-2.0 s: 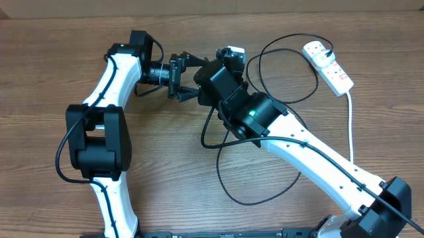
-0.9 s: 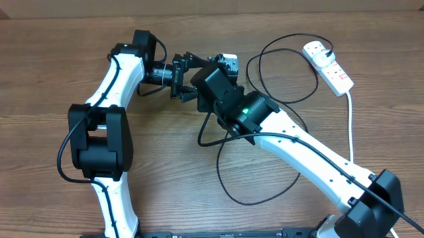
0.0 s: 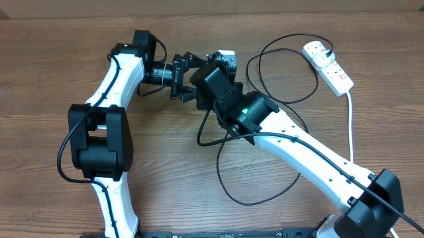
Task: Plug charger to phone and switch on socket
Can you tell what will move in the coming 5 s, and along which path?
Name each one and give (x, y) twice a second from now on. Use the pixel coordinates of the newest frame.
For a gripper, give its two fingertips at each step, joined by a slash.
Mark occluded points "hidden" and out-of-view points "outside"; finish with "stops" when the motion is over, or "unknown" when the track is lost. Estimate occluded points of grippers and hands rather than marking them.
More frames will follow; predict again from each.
blue-screen smartphone: hidden hidden hidden hidden (231, 48) (220, 45) (207, 48) (205, 49) (205, 50) (205, 50) (194, 59)
robot's left gripper: (210, 91)/(213, 67) (210, 91)/(213, 67) (209, 92)/(213, 65) (207, 86)/(214, 64) (187, 54)/(204, 32) (199, 61)/(203, 30) (201, 59)/(203, 33) (202, 56)/(202, 36) (202, 53)/(202, 39) (202, 49)/(202, 46) (198, 50)/(198, 50)
robot's right gripper: (207, 85)/(217, 85) (210, 85)/(215, 85) (214, 86)/(215, 86) (239, 81)/(239, 81) (243, 55)/(243, 55) (231, 48)/(231, 48) (218, 54)/(218, 54) (213, 54)/(213, 54) (212, 55)/(212, 55) (212, 54)/(212, 54) (208, 40)/(209, 70)

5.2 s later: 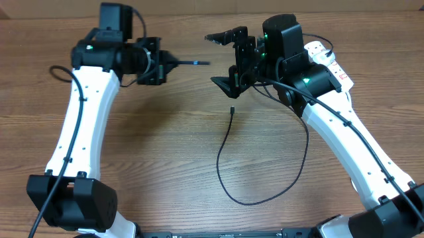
blue-screen smartphone: (189, 63) (187, 69) (184, 76) (178, 80) (172, 81) stops
robot's left gripper: (174, 64)/(174, 64) (138, 76)/(138, 76) (176, 72)/(177, 71) (181, 81)/(181, 81) (173, 80)/(173, 80) stops
robot's right gripper: (209, 42)/(214, 78) (233, 68)/(255, 94) (223, 98)/(252, 109) (230, 108)/(246, 113) (229, 115)/(240, 118) (230, 114)/(238, 115) (231, 113)/(238, 114) (232, 113)/(238, 114) stops

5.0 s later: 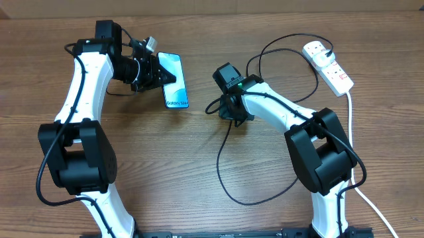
blue-screen smartphone: (173, 81) (179, 73) (186, 63) (189, 63) stops
black charger cable: (275, 111) (275, 109) (275, 106) (274, 108) (272, 108) (271, 107) stops
robot's left gripper: (174, 80)/(174, 80) (176, 79)/(176, 78) (187, 61)/(187, 61) (191, 61)/(191, 61) stops
robot's right gripper: (233, 114)/(235, 115) (232, 116)/(232, 116) (228, 98)/(228, 98) (216, 114)/(216, 114) (213, 110)/(213, 110) (210, 111)/(210, 111) (201, 112)/(201, 112) (199, 108)/(199, 108) (200, 106)/(200, 106) stops

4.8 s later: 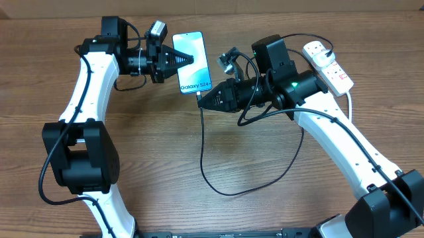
robot's right gripper: (201, 105)/(201, 105) (202, 104)/(202, 104) (201, 104)/(201, 104) (199, 103)/(199, 103) (198, 103)/(198, 103) (199, 103)/(199, 103) (201, 102)/(201, 102) (202, 101)/(202, 101) (202, 100)/(202, 100) (201, 99)/(201, 99) (207, 96)/(207, 96)

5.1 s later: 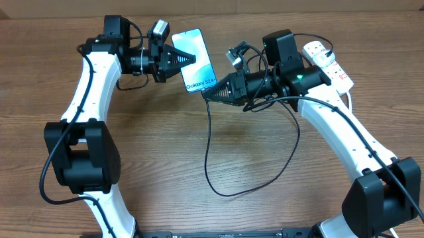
blue-screen smartphone: (194, 61) (194, 61) (197, 61) (195, 62) (198, 69) (210, 84) (211, 91) (211, 95) (210, 97) stops
black charger cable: (268, 106) (268, 106) (268, 106) (268, 106) (268, 109) (268, 113) stops
robot's left gripper: (195, 60)/(195, 60) (196, 61)/(196, 61) (198, 62)/(198, 62) (198, 61)/(198, 61) (191, 65)/(191, 65) (212, 87)/(212, 87) (211, 92)/(211, 92) (211, 96)/(212, 95) (208, 97)/(210, 96) (202, 101)/(208, 98) (190, 104)/(199, 101)
robot's right gripper: (208, 96)/(208, 96) (207, 96)/(207, 96) (207, 96)/(207, 96) (205, 92)/(210, 95) (209, 95)/(229, 105) (218, 102)/(243, 111) (221, 103)/(246, 112) (221, 103)/(246, 112) (221, 104)/(246, 112) (221, 104)/(246, 113) (224, 105)/(251, 113)

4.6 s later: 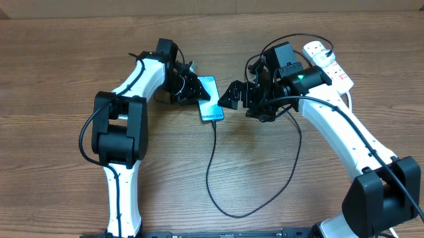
robot's left gripper: (201, 102)/(207, 99) (188, 103)/(197, 100) (148, 60)/(180, 54) (133, 55)/(170, 49) stops
robot's right gripper: (222, 105)/(247, 113) (226, 105)/(253, 113) (259, 73)/(290, 83) (351, 37)/(382, 57) (348, 44)/(380, 54) (350, 58)/(380, 69) (345, 61)/(372, 73) (339, 62)/(366, 73) (337, 63)/(364, 74) (336, 64)/(363, 75) (334, 64)/(361, 75)

